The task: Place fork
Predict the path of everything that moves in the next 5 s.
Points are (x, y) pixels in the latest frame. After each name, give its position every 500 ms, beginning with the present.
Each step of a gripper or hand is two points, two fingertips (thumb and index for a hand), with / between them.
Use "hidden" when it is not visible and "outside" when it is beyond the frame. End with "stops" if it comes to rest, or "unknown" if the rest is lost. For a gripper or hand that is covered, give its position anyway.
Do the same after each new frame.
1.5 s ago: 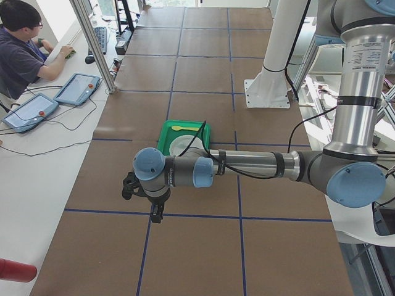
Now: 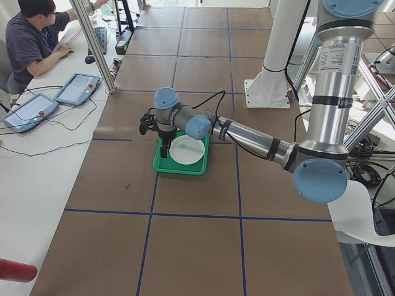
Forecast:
pale plastic fork: (189, 148) (189, 148) (189, 148) (189, 148) (189, 148) (189, 148) (190, 146) (190, 144) (186, 148) (184, 154) (183, 162)
black robot gripper: (164, 157)/(165, 155) (169, 155)/(171, 152) (175, 153)/(176, 150) (179, 152)/(180, 148) (180, 153)/(181, 149) (180, 150)/(182, 147) (181, 148)/(182, 145) (181, 145)/(182, 143) (178, 149)/(179, 146) (177, 156)/(178, 153) (177, 165)/(177, 161)
human hand on the left: (67, 46)/(72, 49) (67, 46)/(72, 49) (67, 46)/(72, 49) (67, 46)/(72, 49) (66, 46)/(72, 49) (66, 46)/(72, 49) (66, 46)/(72, 49) (65, 46)/(71, 49) (55, 47)/(60, 49) (52, 47)/(57, 50) (53, 48)/(58, 51)
human hand on the right: (104, 3)/(109, 1) (100, 9)/(105, 7) (97, 16)/(101, 13) (96, 21)/(100, 18) (104, 22)/(109, 19) (106, 21)/(112, 18) (102, 20)/(107, 17) (76, 25)/(81, 23) (68, 47)/(74, 44) (65, 53)/(73, 51) (66, 53)/(73, 51)

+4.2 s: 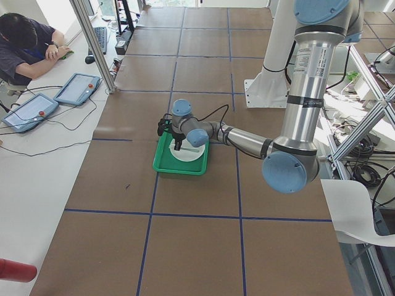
pale plastic fork: (185, 149) (184, 157) (182, 165) (182, 167) (182, 168) (183, 168) hidden hidden hidden hidden hidden
black robot gripper: (177, 150)/(178, 147) (177, 159)/(177, 156) (177, 168)/(177, 164) (176, 168)/(176, 165) (174, 166)/(174, 163) (171, 171)/(172, 167) (166, 192)/(167, 189) (161, 213)/(162, 210) (164, 223)/(165, 219) (169, 228)/(170, 224) (169, 229)/(170, 225)

